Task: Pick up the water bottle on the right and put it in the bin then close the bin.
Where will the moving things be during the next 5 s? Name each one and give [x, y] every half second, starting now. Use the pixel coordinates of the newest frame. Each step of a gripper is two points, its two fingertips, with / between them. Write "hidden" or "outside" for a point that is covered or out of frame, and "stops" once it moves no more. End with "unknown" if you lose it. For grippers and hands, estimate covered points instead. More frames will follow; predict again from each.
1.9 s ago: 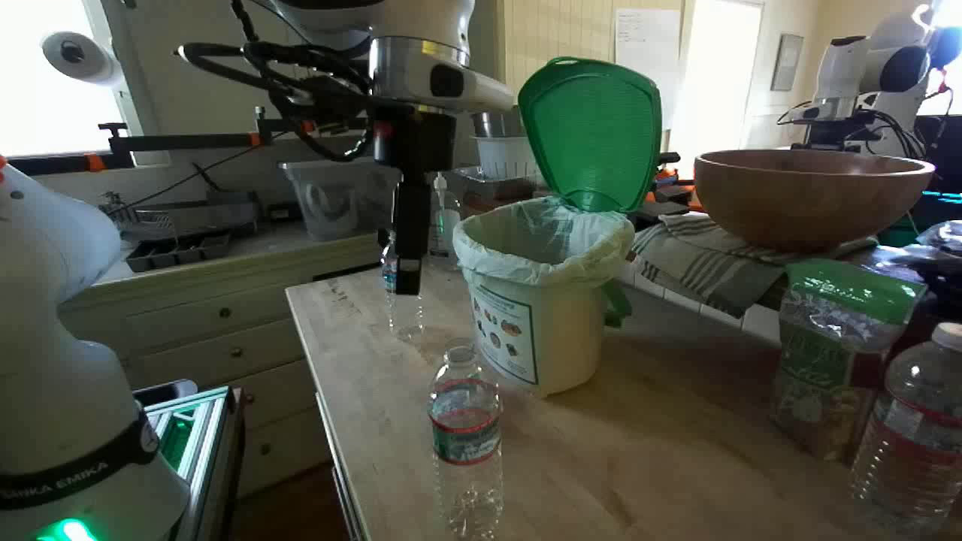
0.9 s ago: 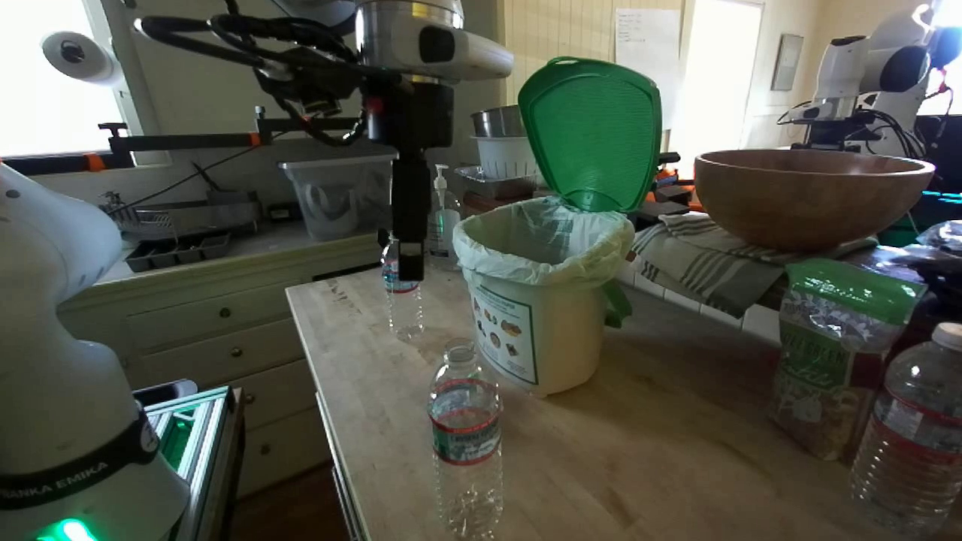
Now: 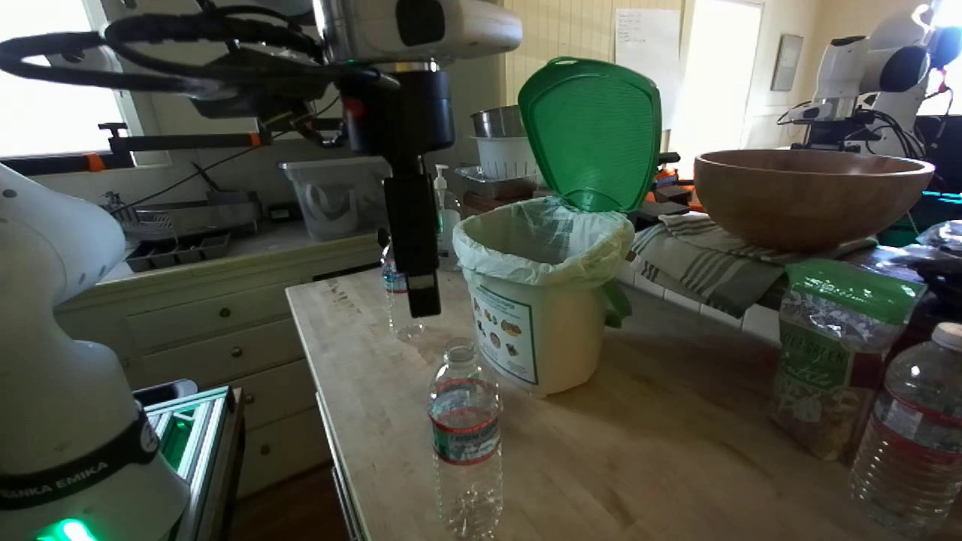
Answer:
clear plastic water bottle: [466, 446] [466, 446] [466, 446] [466, 446] [463, 449] [464, 446] [481, 372] [502, 281] [515, 209] [518, 165] [530, 216]
gripper: [427, 314]/[424, 273] [451, 354]/[441, 304] [464, 380]/[452, 326] [461, 391]/[453, 355] [458, 389]/[454, 367] [458, 389]/[454, 368] [469, 334]/[462, 318] [488, 214]/[477, 212] [495, 134]/[481, 139] [495, 97]/[481, 105] [509, 113]/[491, 117]

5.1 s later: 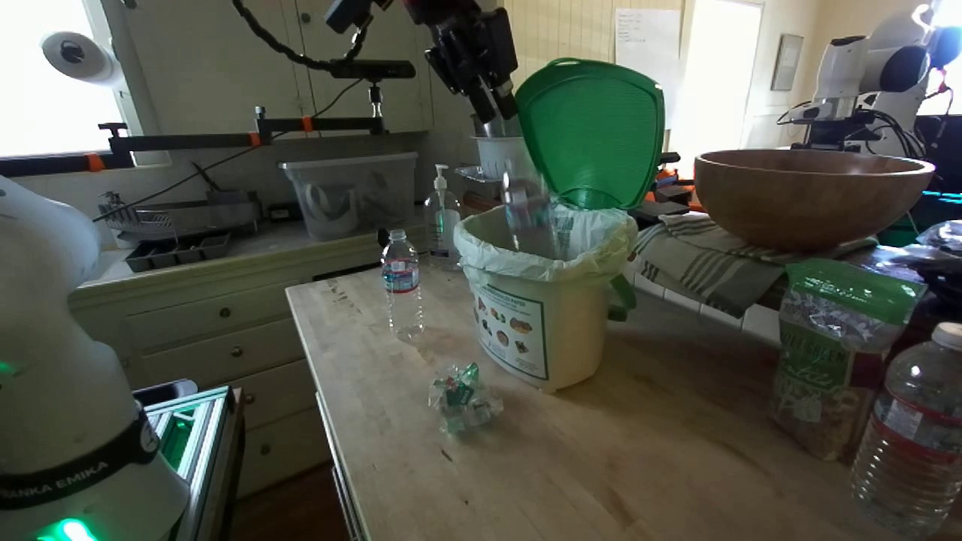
green bin lid: [591, 134] [591, 134] [591, 134] [591, 134] [591, 134] [591, 134] [591, 134] [587, 141] [568, 177] [549, 213] [538, 234]
gripper: [513, 116]/[492, 121] [537, 81]/[493, 94] [555, 31]/[508, 53] [564, 20]/[517, 41] outside/[543, 15] [611, 19]/[563, 30] [621, 44]/[574, 53] [622, 54]/[575, 62] [608, 64]/[563, 69] [593, 97]/[553, 94] [583, 82]/[544, 82]

